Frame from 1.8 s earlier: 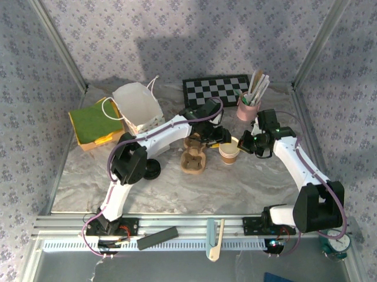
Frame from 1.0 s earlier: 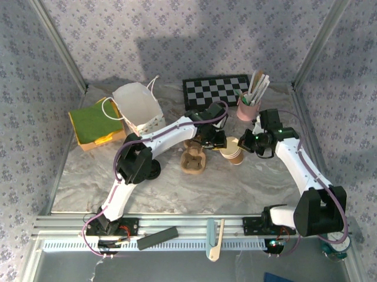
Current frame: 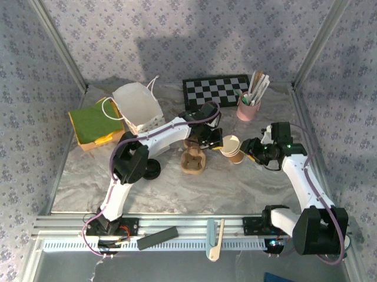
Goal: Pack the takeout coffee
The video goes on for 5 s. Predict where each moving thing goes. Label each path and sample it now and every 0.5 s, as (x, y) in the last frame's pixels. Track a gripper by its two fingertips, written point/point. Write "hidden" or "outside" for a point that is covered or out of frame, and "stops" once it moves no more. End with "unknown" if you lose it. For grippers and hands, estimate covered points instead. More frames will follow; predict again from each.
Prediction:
brown paper cup: (232, 148) (232, 149) (232, 149) (232, 148) (232, 140) (230, 131) (214, 126) (210, 133) (217, 142) (224, 150) (225, 160)
stack of brown paper cups: (233, 151) (233, 151) (233, 151) (233, 151) (233, 152) (233, 151) (232, 148) (231, 140) (231, 132) (230, 125) (229, 124)
robot's left gripper: (220, 147)/(220, 147) (221, 148)/(221, 148) (221, 148)/(221, 148) (221, 148)/(221, 148) (221, 141)/(221, 141) (219, 131)/(219, 131) (202, 126)/(202, 126) (198, 134)/(199, 134) (204, 143)/(204, 143) (213, 147)/(213, 147) (216, 155)/(216, 155)
robot's right gripper: (240, 149)/(247, 154) (240, 146)/(243, 149) (241, 145)/(241, 145) (240, 144)/(240, 144) (243, 148)/(245, 150) (244, 147)/(249, 151) (241, 149)/(243, 150) (242, 137)/(242, 137) (238, 124)/(238, 124) (237, 115)/(246, 118) (251, 132)/(264, 139)

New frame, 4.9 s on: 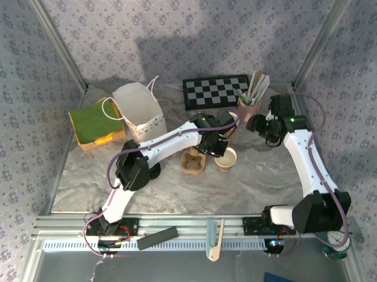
black cup lid: (150, 169) (150, 169) (150, 169) (150, 169) (150, 169) (150, 169) (150, 169) (151, 169) (152, 169) (156, 163) (181, 143)
robot's left gripper: (216, 155)/(216, 155) (214, 158)/(214, 158) (210, 157)/(218, 159) (174, 147)/(196, 148) (137, 167)/(151, 163) (139, 171)/(146, 168) (140, 174)/(145, 172) (142, 174)/(144, 173) (143, 174)/(143, 174) (148, 167)/(148, 167) (175, 148)/(175, 148)
robot's right gripper: (250, 127)/(263, 134) (251, 138)/(265, 147) (246, 138)/(262, 147) (224, 136)/(245, 142) (194, 142)/(215, 141) (189, 146)/(210, 143) (189, 145)/(211, 143) (189, 145)/(211, 143) (189, 145)/(211, 143) (192, 144)/(214, 142) (217, 127)/(235, 133)

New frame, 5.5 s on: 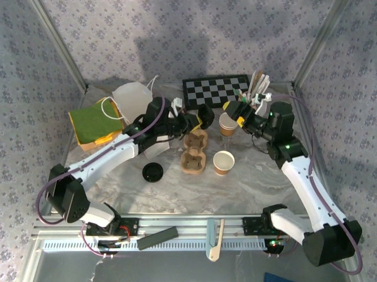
black cup lid: (206, 116) (209, 102) (209, 98) (209, 99) (207, 99) (208, 100) (208, 100) (208, 100) (212, 116) (217, 133) (221, 149)
robot's left gripper: (201, 123)/(201, 123) (207, 109)/(207, 109) (209, 105)/(209, 105) (208, 107)/(208, 107) (207, 107)/(207, 107) (207, 108)/(207, 108) (207, 108)/(207, 108) (207, 108)/(207, 108) (206, 111)/(207, 106) (188, 114)/(194, 105) (176, 118)/(192, 108)
robot's right gripper: (225, 106)/(233, 115) (220, 93)/(222, 104) (212, 93)/(213, 104) (215, 90)/(215, 102) (210, 91)/(211, 102) (209, 93)/(212, 104) (208, 94)/(210, 105) (207, 94)/(208, 104) (209, 94)/(211, 104) (218, 107)/(225, 114) (213, 147)/(228, 145)

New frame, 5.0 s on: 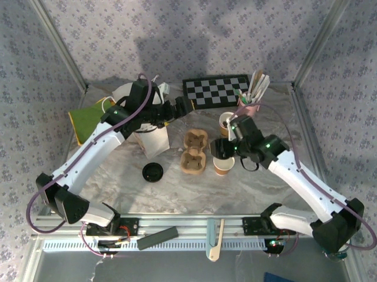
black cup lid: (221, 149) (222, 155) (223, 161) stops
robot's left gripper: (176, 118)/(192, 108) (175, 124)/(194, 117) (175, 124)/(193, 117) (175, 124)/(193, 117) (175, 124)/(194, 117) (176, 125)/(195, 118) (177, 125)/(196, 118) (177, 125)/(196, 118) (177, 125)/(196, 118) (184, 130)/(203, 124) (200, 152)/(212, 150)
robot's right gripper: (213, 147)/(228, 145) (219, 158)/(234, 154) (217, 159)/(232, 156) (216, 160)/(231, 157) (216, 160)/(231, 157) (216, 160)/(231, 157) (216, 160)/(230, 157) (215, 161)/(231, 157) (215, 162)/(234, 157) (218, 154)/(239, 152) (231, 156)/(245, 160)

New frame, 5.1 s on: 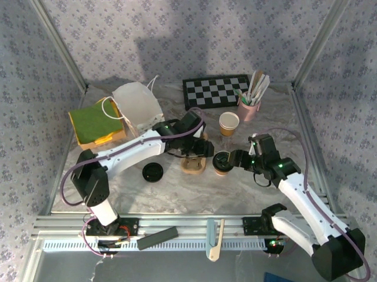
robot's left gripper: (201, 155)/(211, 154) (209, 161)/(216, 161) (211, 161)/(217, 161) (211, 161)/(217, 161) (209, 155)/(217, 155) (213, 152)/(223, 151) stops
robot's right gripper: (231, 158)/(244, 162) (229, 162)/(241, 165) (228, 161)/(239, 165) (227, 160)/(236, 163) stops

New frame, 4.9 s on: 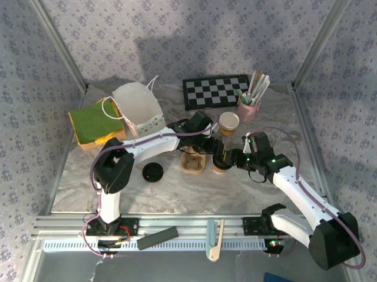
robot's left gripper: (214, 153)/(222, 153) (213, 152)/(221, 152) (213, 152)/(221, 152) (214, 153)/(222, 152) (214, 152)/(222, 152) (213, 152)/(222, 152) (211, 151)/(221, 151) (213, 153)/(222, 152) (212, 152)/(222, 152) (201, 141)/(217, 140) (187, 127)/(207, 125)
robot's right gripper: (226, 158)/(235, 161) (227, 159)/(237, 162) (227, 161)/(234, 164) (226, 163)/(232, 165) (226, 162)/(232, 164) (227, 162)/(233, 164) (227, 162)/(233, 164) (227, 161)/(232, 163) (227, 158)/(233, 160) (224, 154)/(237, 154) (219, 156)/(236, 152)

